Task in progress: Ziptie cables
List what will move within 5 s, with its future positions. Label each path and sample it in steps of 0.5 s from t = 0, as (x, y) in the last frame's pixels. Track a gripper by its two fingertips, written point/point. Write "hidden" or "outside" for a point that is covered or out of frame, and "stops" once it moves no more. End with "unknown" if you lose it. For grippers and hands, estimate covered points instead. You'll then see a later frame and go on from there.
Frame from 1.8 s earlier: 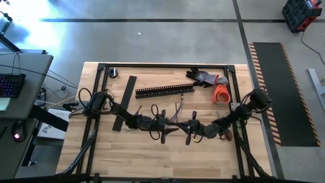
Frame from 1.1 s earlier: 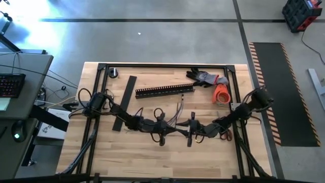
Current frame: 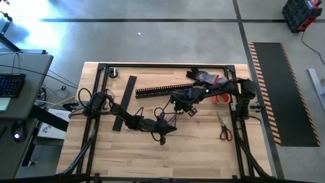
grey and white cable bundle: (166, 122) (165, 124) (165, 126) stops
black zip tie: (176, 115) (174, 115) (172, 114) stops
robot's left gripper: (177, 129)/(177, 129) (176, 130)/(176, 130) (175, 131)/(175, 131) (175, 130)/(175, 130) (175, 131)/(175, 131) (175, 132)/(175, 132) (175, 132)/(175, 132) (175, 132)/(175, 132) (175, 132)/(175, 132) (175, 132)/(175, 132) (174, 136)/(174, 136)
robot's right gripper: (183, 106)/(180, 103) (182, 109)/(182, 109) (184, 119)/(184, 119) (189, 122)/(189, 122) (189, 130)/(189, 130) (179, 138)/(179, 129) (169, 137)/(170, 132) (169, 130)/(169, 130) (168, 130)/(168, 130) (171, 132)/(171, 132) (170, 128)/(170, 128)

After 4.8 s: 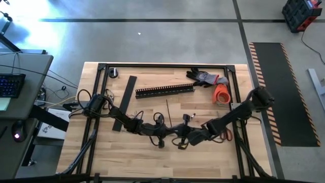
robot's left gripper: (175, 133)/(175, 133) (172, 139)/(172, 139) stops
robot's right gripper: (170, 130)/(170, 130) (167, 132)/(167, 132) (164, 132)/(164, 132) (169, 124)/(169, 124) (171, 106)/(173, 102) (171, 108)/(173, 104) (167, 110)/(168, 106) (168, 108)/(169, 106) (168, 109)/(168, 109) (167, 101)/(168, 99) (166, 108)/(168, 104)

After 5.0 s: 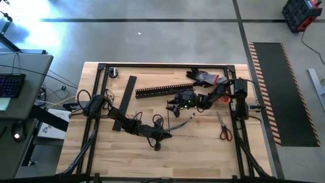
black zip tie: (168, 116) (168, 116) (169, 119) (170, 122) stops
robot's left gripper: (172, 136)/(172, 136) (172, 136)/(172, 136) (172, 136)/(172, 136) (169, 130)/(169, 130) stops
robot's right gripper: (166, 108)/(168, 104) (167, 107)/(167, 107) (167, 108)/(167, 108) (168, 115)/(168, 115) (169, 120)/(169, 120) (168, 123)/(168, 123) (170, 121)/(170, 121) (168, 122)/(168, 122) (169, 124)/(169, 124) (168, 127)/(168, 127) (168, 129)/(168, 129)

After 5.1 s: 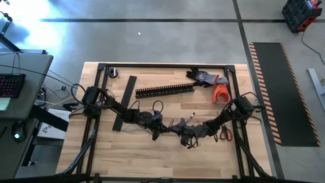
black zip tie: (171, 124) (170, 120) (168, 114) (163, 113) (167, 117) (163, 118) (163, 118) (163, 119) (166, 124) (168, 128) (168, 129)
robot's left gripper: (169, 130)/(169, 130) (170, 130)/(170, 130) (175, 129)/(175, 129) (178, 128)/(178, 128) (175, 137)/(175, 137) (169, 136)/(169, 136) (169, 139)/(169, 139) (169, 140)/(169, 140) (168, 140)/(168, 140) (169, 139)/(169, 139) (169, 135)/(169, 135)
robot's right gripper: (168, 130)/(168, 130) (169, 129)/(169, 127) (178, 133)/(179, 126) (179, 133)/(181, 128) (179, 129)/(182, 123) (173, 116)/(176, 112) (162, 117)/(164, 110) (160, 115)/(160, 113) (163, 114)/(163, 114) (168, 122)/(168, 122) (168, 124)/(168, 124)

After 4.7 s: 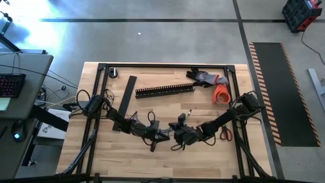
black zip tie: (169, 130) (168, 129) (169, 126) (170, 124) (171, 122) (172, 121) (172, 120) (171, 120) (170, 120) (170, 123) (170, 128)
robot's left gripper: (170, 139)/(170, 139) (167, 133)/(167, 133) stops
robot's right gripper: (169, 124)/(169, 124) (167, 125)/(167, 125) (167, 124)/(167, 120) (167, 121)/(168, 117) (169, 118)/(171, 112) (172, 114)/(176, 106) (175, 116)/(180, 108) (172, 115)/(176, 110) (169, 116)/(171, 113) (171, 115)/(171, 115) (170, 120)/(170, 120)

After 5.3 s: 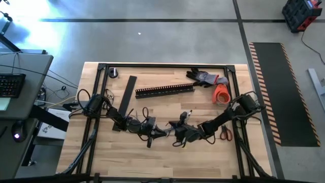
black zip tie: (169, 130) (168, 131) (168, 131) (168, 131) (167, 131) (167, 132) (166, 133) (165, 132) (165, 131) (165, 127) (166, 123)
robot's left gripper: (167, 135)/(167, 135) (167, 135)/(167, 135) (167, 135)/(167, 135) (167, 135)/(167, 135) (167, 135)/(167, 135) (167, 135)/(167, 135) (167, 134)/(167, 134) (167, 133)/(167, 133) (167, 133)/(167, 133) (168, 131)/(168, 131) (170, 128)/(170, 128)
robot's right gripper: (169, 122)/(169, 122) (168, 125)/(168, 125) (167, 125)/(167, 125) (166, 125)/(166, 125) (166, 126)/(166, 126) (166, 127)/(166, 127) (163, 131)/(163, 131) (165, 129)/(165, 129) (167, 134)/(167, 129) (172, 138)/(174, 131) (171, 133)/(175, 127)

